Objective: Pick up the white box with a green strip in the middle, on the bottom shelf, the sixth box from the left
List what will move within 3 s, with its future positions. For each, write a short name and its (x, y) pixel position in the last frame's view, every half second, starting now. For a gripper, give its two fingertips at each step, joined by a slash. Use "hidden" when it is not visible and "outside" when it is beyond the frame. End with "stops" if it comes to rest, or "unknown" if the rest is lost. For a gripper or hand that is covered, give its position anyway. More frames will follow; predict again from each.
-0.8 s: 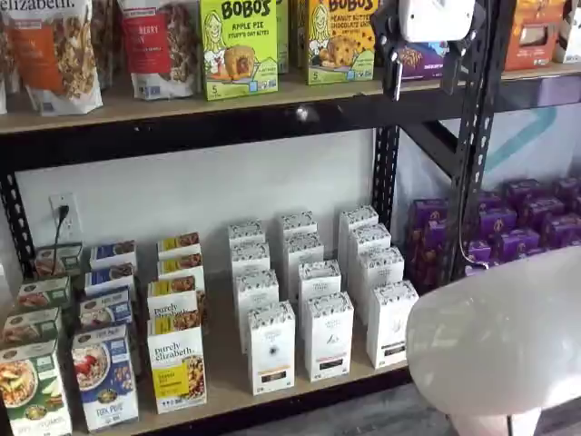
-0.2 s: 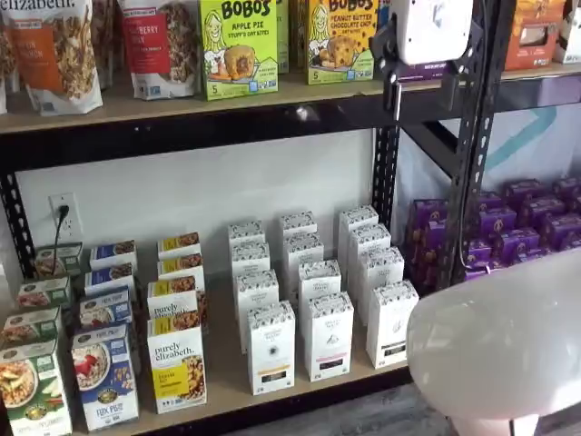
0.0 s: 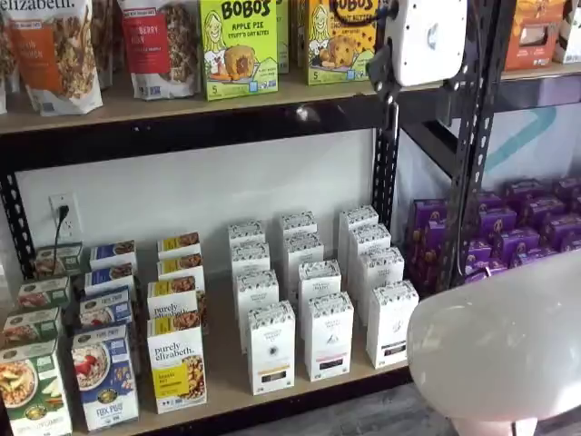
white gripper with black fingers: (392, 139)/(446, 126) (385, 203)/(433, 189) (382, 259)/(425, 244) (379, 296)/(421, 282) (370, 316)/(411, 303) (360, 326)/(399, 315) (355, 329)/(393, 318)

